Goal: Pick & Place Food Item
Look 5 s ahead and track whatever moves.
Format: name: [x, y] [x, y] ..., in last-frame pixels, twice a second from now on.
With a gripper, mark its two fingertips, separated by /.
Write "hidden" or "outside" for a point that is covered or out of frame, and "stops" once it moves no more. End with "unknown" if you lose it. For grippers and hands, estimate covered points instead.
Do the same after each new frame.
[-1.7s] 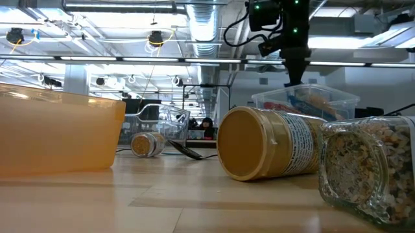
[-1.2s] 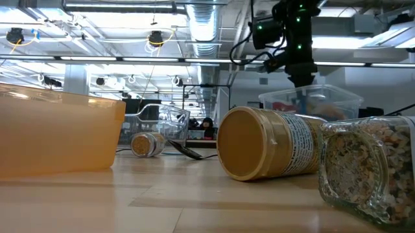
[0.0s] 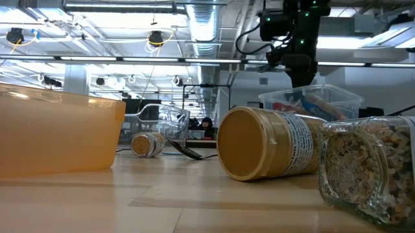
robot's right gripper: [297, 100]/[298, 100] [284, 81]/[289, 83] [304, 84]/[308, 84] [314, 105]/[314, 105] [292, 73]/[293, 73] outside outside/[409, 47] outside outside outside outside

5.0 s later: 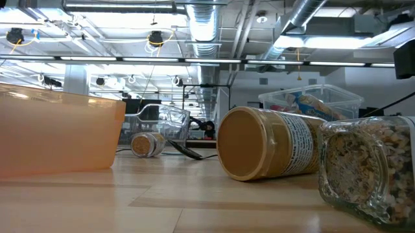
robot's right gripper: outside outside outside outside outside outside outside outside outside outside [347, 47]/[347, 47]

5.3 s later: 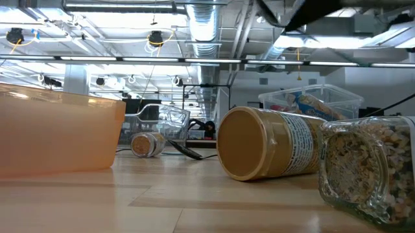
teal spatula: [310, 36] [262, 35] [243, 34] [232, 36] [225, 36] [211, 40] [172, 53] [171, 60] [170, 67] [150, 85] [140, 113]
robot's left gripper: outside outside outside [196, 5]/outside [195, 10]/[196, 10] [181, 26]/[181, 26] [151, 31]/[151, 31] [148, 35]/[148, 36] [169, 38]/[169, 38] [150, 69]/[150, 69] [140, 98]/[140, 98]
robot's right gripper: [288, 28]/[288, 28] [236, 22]/[236, 22] [223, 22]/[223, 22] [212, 17]/[212, 17] [216, 15]/[217, 14] [208, 15]/[213, 7] [214, 8]/outside outside outside outside outside

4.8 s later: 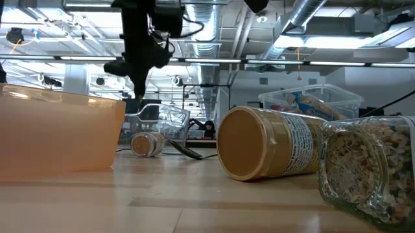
teal spatula: [139, 107] [142, 123] [144, 135] stops
small jar of brown spice: [148, 144] [148, 144] [148, 144] [148, 144] [148, 144] [148, 144] [148, 144] [148, 144] [148, 144] [165, 144] [170, 144]
black slotted spoon: [185, 150] [185, 150] [185, 150] [185, 150] [185, 150] [185, 150] [185, 150] [185, 150] [185, 150] [198, 151] [201, 151]
robot's left gripper: [140, 91]/[140, 91] [141, 101]/[141, 101] [147, 96]/[145, 98] [153, 95]/[149, 98] [161, 55]/[157, 56] outside [182, 52]/[151, 73] [172, 106]/[139, 121] [164, 124]/[132, 137] [178, 125]/[158, 135] [180, 127]/[150, 139]
robot's right gripper: outside outside [223, 2]/outside [224, 3]/outside [230, 4]/outside outside outside outside outside stops

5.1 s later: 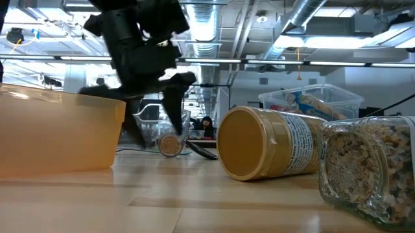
small jar of brown spice: [171, 144] [155, 144] [146, 144] [148, 144] [147, 144] [137, 138] [92, 109] [46, 80] [10, 57] hidden hidden
orange plastic tub: [57, 131] [50, 118] [54, 132] stops
black slotted spoon: [201, 151] [198, 151] stops
robot's left gripper: [179, 134]/[147, 148] [182, 135]/[156, 148] [185, 71]/[165, 81] [188, 78]/[189, 81] [162, 115]/[169, 115] [152, 147]/[158, 149] [165, 140]/[168, 139] [134, 51]/[129, 34] [1, 86]/outside outside outside
robot's right gripper: outside outside outside [267, 2]/outside [270, 6]/[273, 4] [271, 7]/[274, 5] [271, 7]/[274, 5] [276, 13]/[280, 11] stops

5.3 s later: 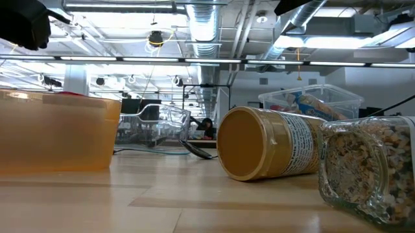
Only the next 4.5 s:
robot's right gripper: [276, 13]/[280, 11] [276, 13]/[280, 12] [277, 13]/[280, 12] [277, 15]/[280, 13] [282, 19]/[285, 17] [288, 36]/[294, 35] [304, 77]/[307, 74] [334, 105]/[332, 102] [351, 133]/[344, 129] [345, 166]/[340, 163]

